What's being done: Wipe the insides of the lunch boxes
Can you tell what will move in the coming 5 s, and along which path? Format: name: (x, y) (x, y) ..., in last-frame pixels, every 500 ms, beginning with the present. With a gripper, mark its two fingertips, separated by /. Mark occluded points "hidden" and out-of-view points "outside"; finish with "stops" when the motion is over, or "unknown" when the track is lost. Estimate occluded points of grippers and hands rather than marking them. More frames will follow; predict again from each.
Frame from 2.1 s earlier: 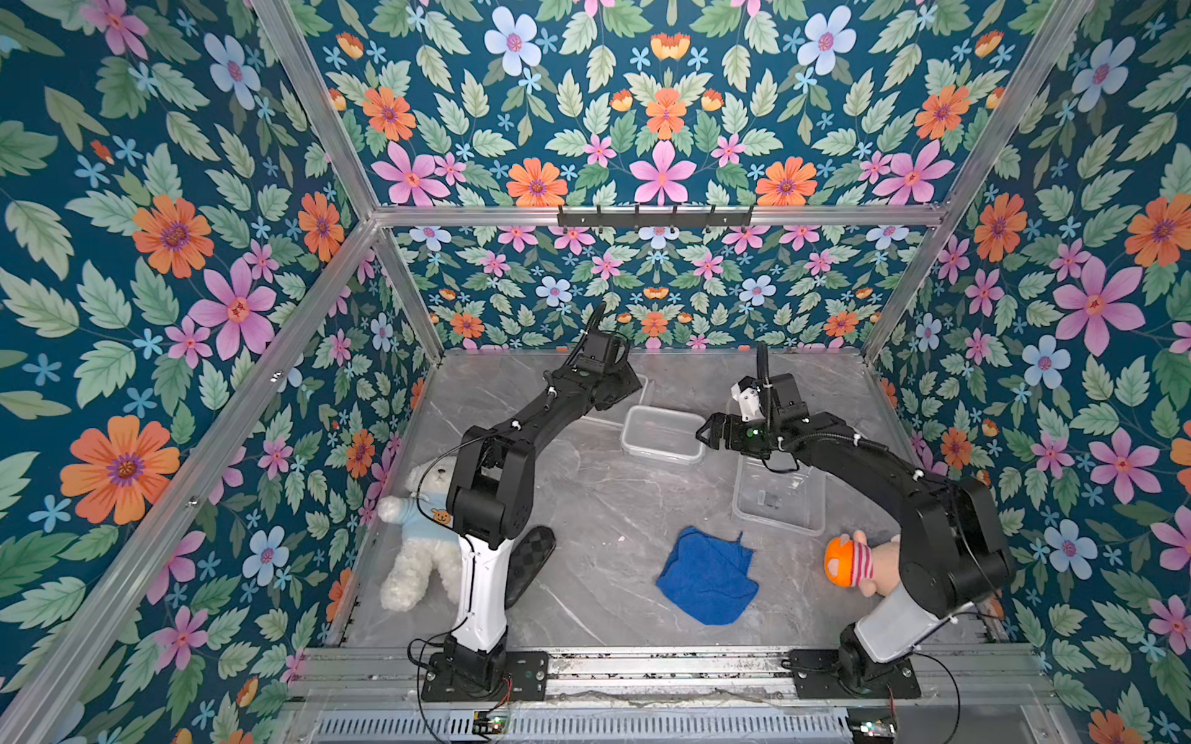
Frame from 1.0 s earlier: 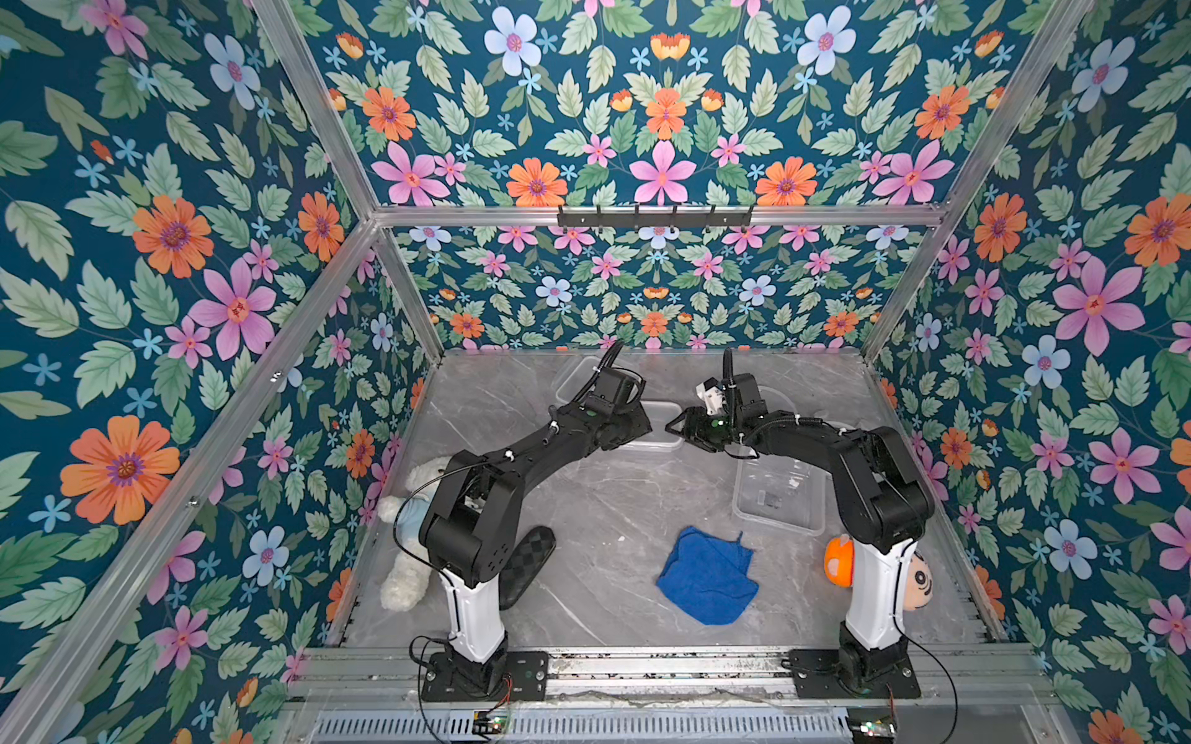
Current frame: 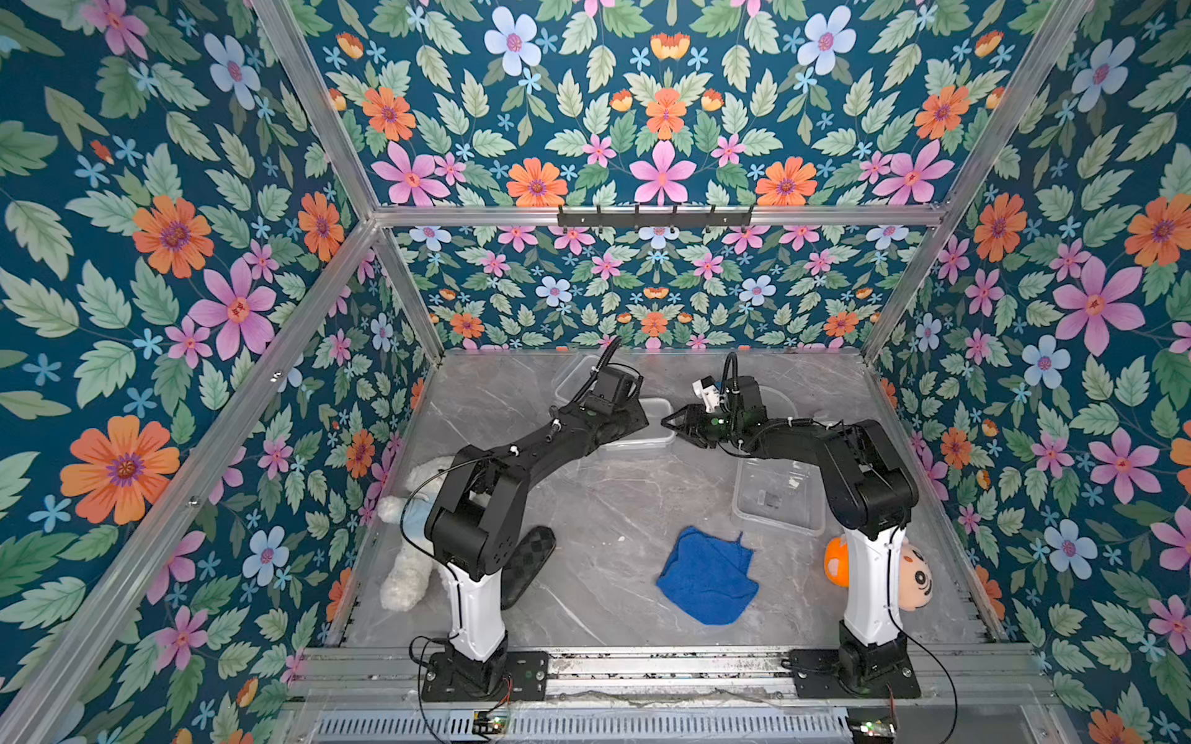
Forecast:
robot's left gripper: (622, 427)/(641, 418) (624, 428)/(642, 419) (628, 426)/(645, 417) (624, 420)/(644, 410) (576, 431)/(592, 418) (597, 429)/(605, 416) (613, 431)/(615, 424) (611, 431)/(616, 426) (609, 435)/(615, 432) (605, 444)/(617, 433) (616, 434)/(619, 424)
robot's right gripper: (663, 422)/(672, 430) (666, 424)/(673, 431) (672, 428)/(684, 432) (681, 427)/(698, 429) (644, 416)/(645, 416) (648, 431)/(649, 431) stops

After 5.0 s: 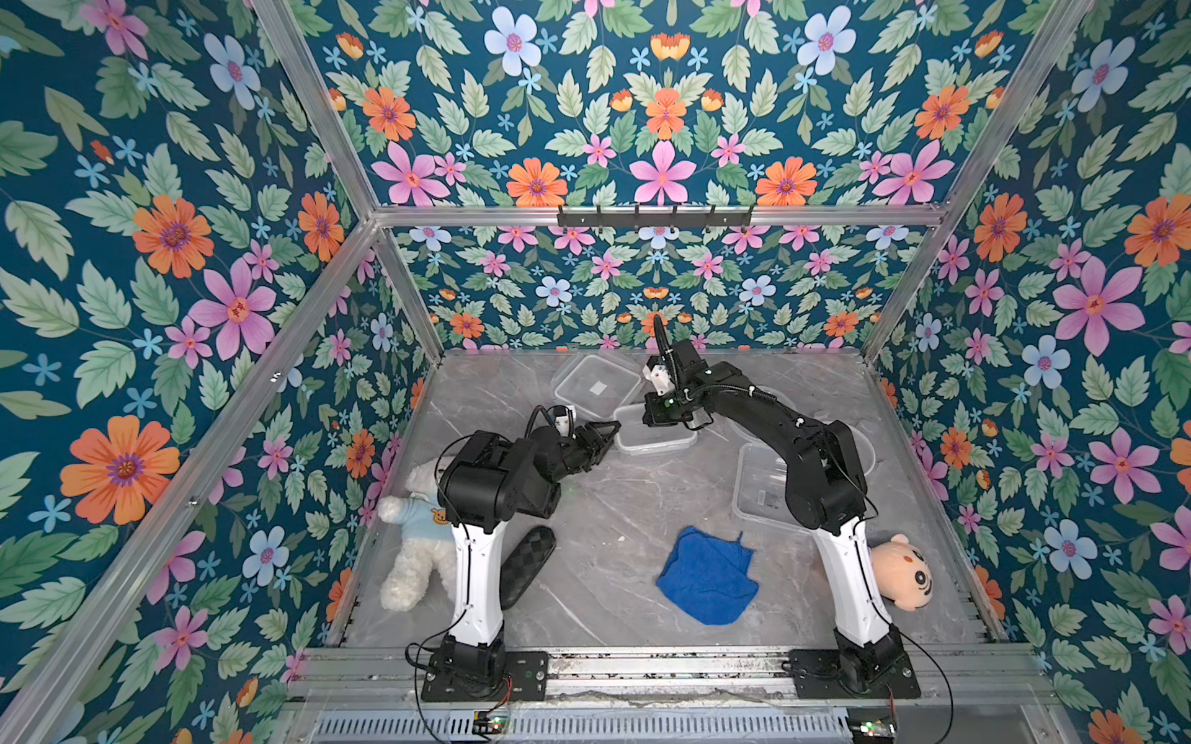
robot's left gripper: (616, 434)/(619, 424) (617, 437)/(618, 428) (618, 437)/(619, 433) (615, 386)/(628, 379) (626, 402)/(641, 397) (609, 417)/(625, 412) (618, 393)/(634, 387) (643, 400)/(658, 395) stops
robot's right gripper: (647, 428)/(648, 428) (645, 428)/(646, 428) (643, 426)/(644, 426) (672, 443)/(673, 443) (712, 453)/(712, 453) (680, 425)/(680, 425) (692, 434)/(700, 437) (677, 407)/(682, 415) (672, 402)/(675, 410) (671, 403)/(672, 408) (674, 407)/(678, 415)

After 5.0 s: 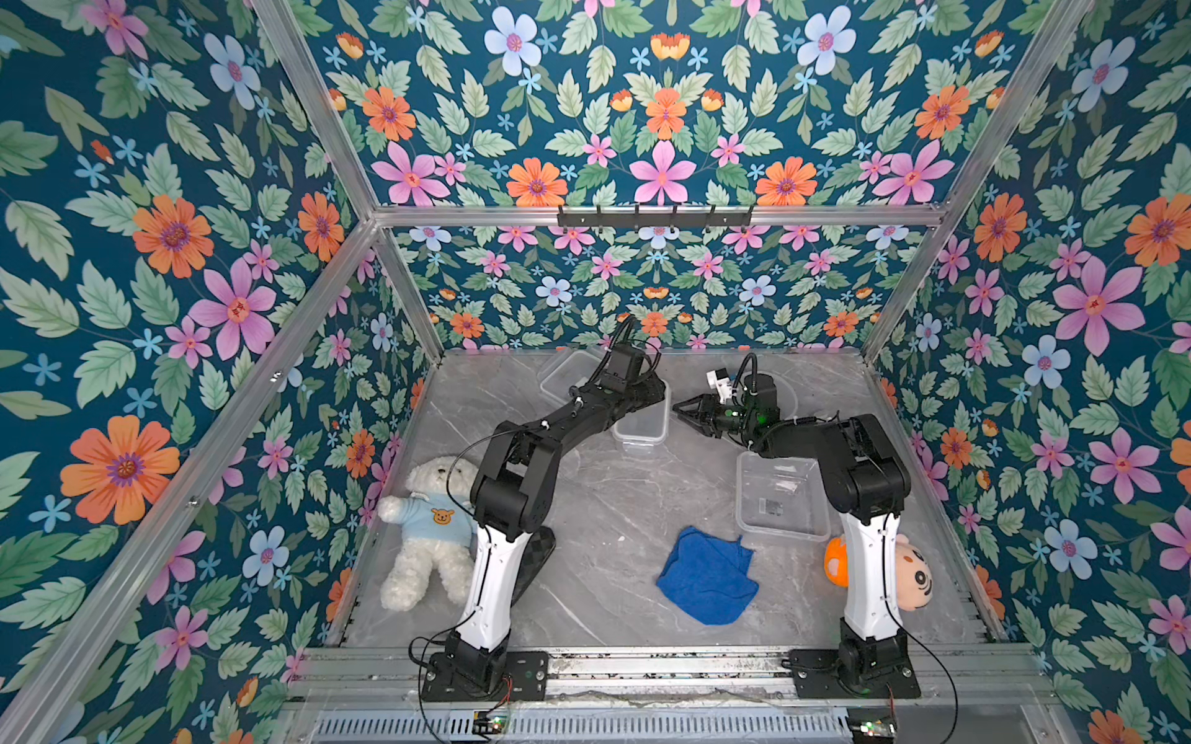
small clear rectangular lunch box: (642, 415) (640, 415) (639, 416) (640, 417) (644, 417) (646, 417) (646, 417) (646, 417) (655, 419) (667, 422) (668, 422)
clear rectangular lid with white rim: (642, 409) (640, 409) (639, 410) (640, 411) (644, 411) (646, 411) (646, 411) (646, 411) (655, 413) (667, 416) (668, 417)
robot's left gripper: (649, 395)/(662, 390) (639, 412)/(655, 405) (644, 413)/(658, 407) (651, 413)/(665, 407) (656, 412)/(669, 407) (660, 411)/(673, 406) (662, 406)/(675, 401) (621, 378)/(638, 370) (616, 423)/(632, 413) (615, 434)/(630, 422) (632, 426)/(638, 413)

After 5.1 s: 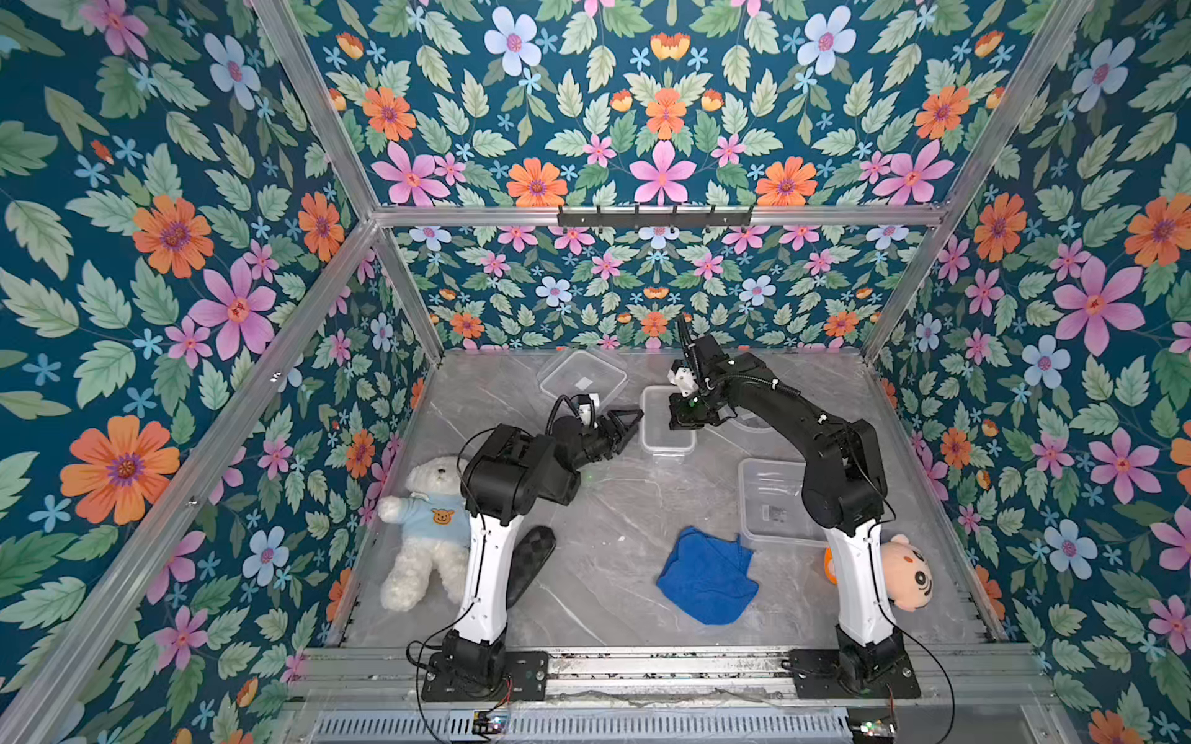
small clear rectangular lunch box: (668, 422) (674, 423) (680, 424) (683, 424) (688, 422) (681, 418) (655, 408) (620, 416) (616, 417) (608, 424) (585, 448)
clear rectangular lid with white rim: (668, 417) (674, 417) (680, 418) (683, 418) (688, 417) (681, 415) (655, 404) (620, 412) (616, 413) (608, 419) (585, 445)
robot's left gripper: (635, 423)/(639, 411) (643, 425)/(645, 413) (653, 431)/(656, 420) (654, 429)/(655, 425) (653, 424)/(655, 421) (642, 412)/(648, 408) (629, 415)/(636, 410) (619, 395)/(629, 390) (608, 402)/(622, 395) (574, 394)/(590, 383) (588, 398)/(604, 389)
robot's right gripper: (672, 428)/(672, 428) (665, 423)/(665, 423) (663, 422)/(664, 422) (665, 424)/(665, 424) (668, 423)/(668, 423) (725, 438)/(726, 438) (698, 418)/(698, 418) (653, 443)/(653, 443) (665, 390)/(673, 392) (632, 417)/(637, 420) (632, 420)/(637, 425)

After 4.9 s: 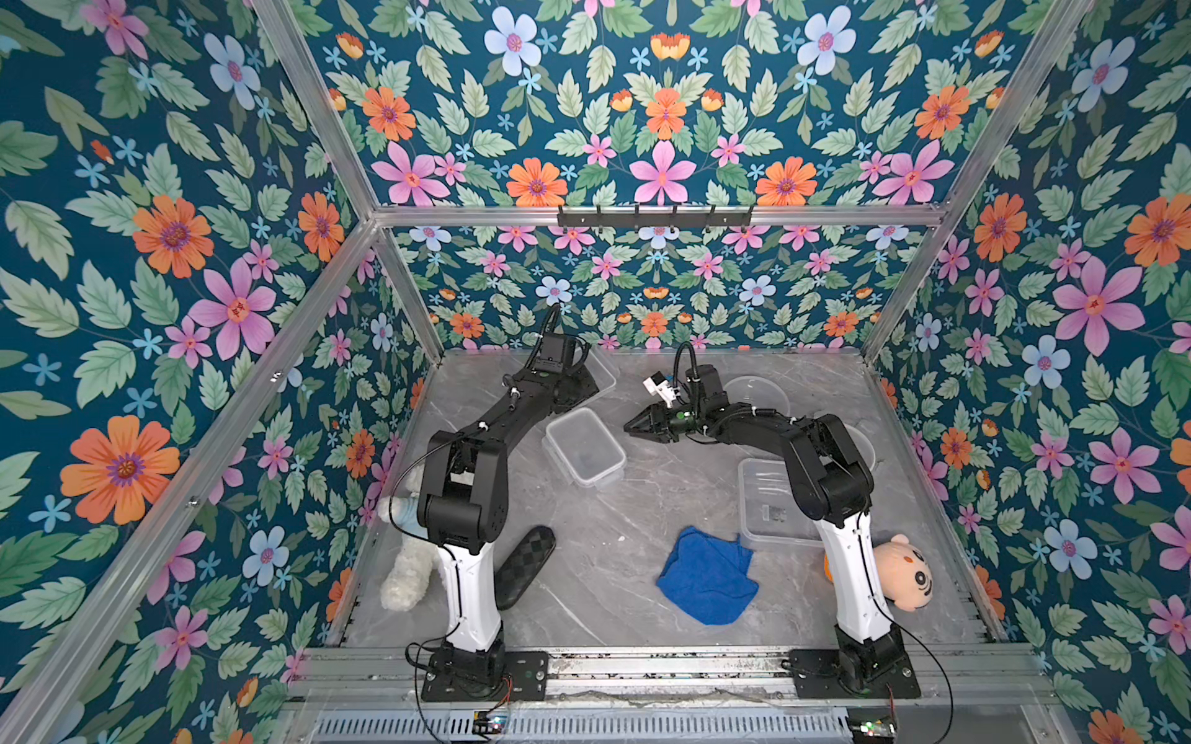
small clear rectangular lunch box: (584, 448) (586, 448) (592, 441) (596, 430) stops
clear rectangular lid with white rim: (584, 445) (586, 445) (592, 437) (596, 426) stops
robot's left gripper: (580, 394)/(595, 385) (541, 440)/(562, 427) (555, 432)/(574, 418) (567, 384)/(584, 371) (594, 416)/(611, 404) (599, 415)/(614, 403) (611, 414)/(625, 403) (611, 410)/(626, 398) (586, 420)/(603, 408) (586, 419)/(601, 407) (594, 411)/(608, 401)

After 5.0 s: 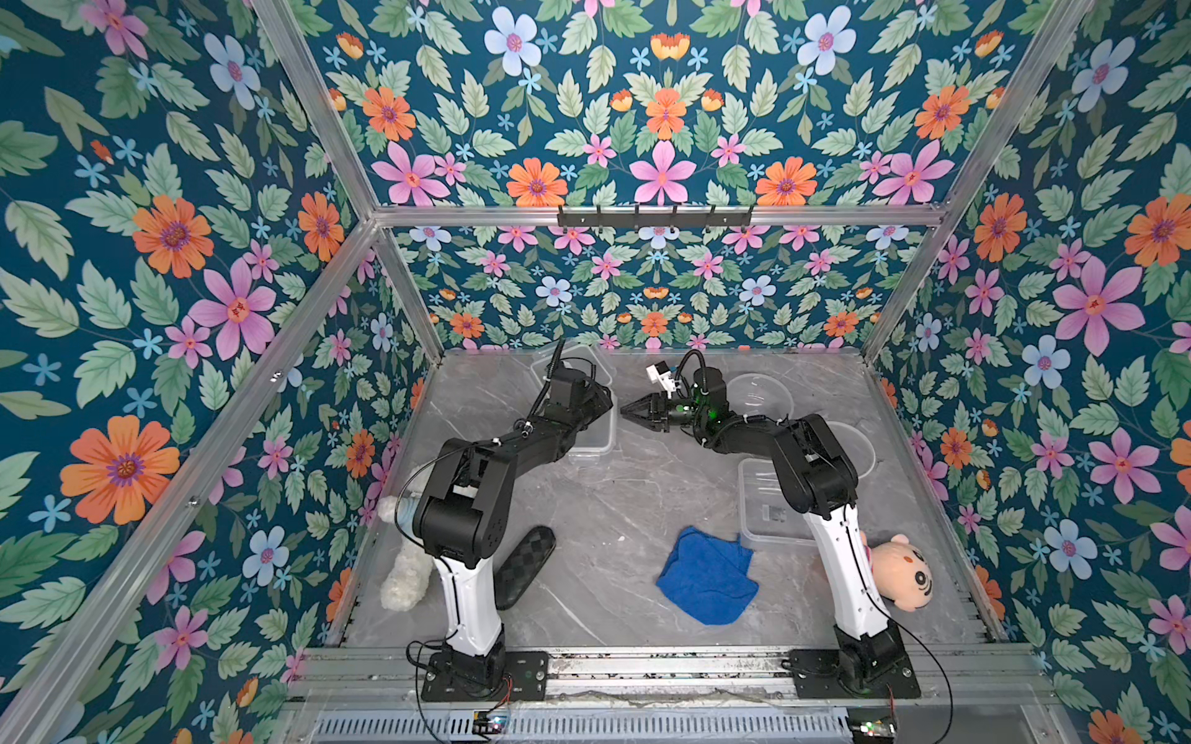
clear rectangular lid with white rim: (590, 418) (590, 418) (586, 418) (585, 418) (583, 417) (585, 418) (587, 418) (590, 419) (594, 415) (615, 371) (669, 391)
robot's left gripper: (594, 411)/(608, 401) (584, 424)/(601, 412) (586, 421)/(602, 410) (592, 417)/(606, 406) (597, 413)/(611, 403) (597, 415)/(611, 404) (601, 416)/(615, 405) (603, 414)/(616, 403) (579, 406)/(597, 391) (542, 424)/(561, 407) (547, 440)/(564, 425)
robot's right gripper: (621, 411)/(623, 415) (619, 411)/(622, 417) (611, 414)/(615, 420) (607, 412)/(610, 418) (613, 412)/(613, 415) (610, 407)/(612, 411) (616, 412)/(623, 417) (618, 420)/(618, 420) (609, 401)/(610, 402) (624, 349)/(626, 350) (671, 391)/(674, 390)

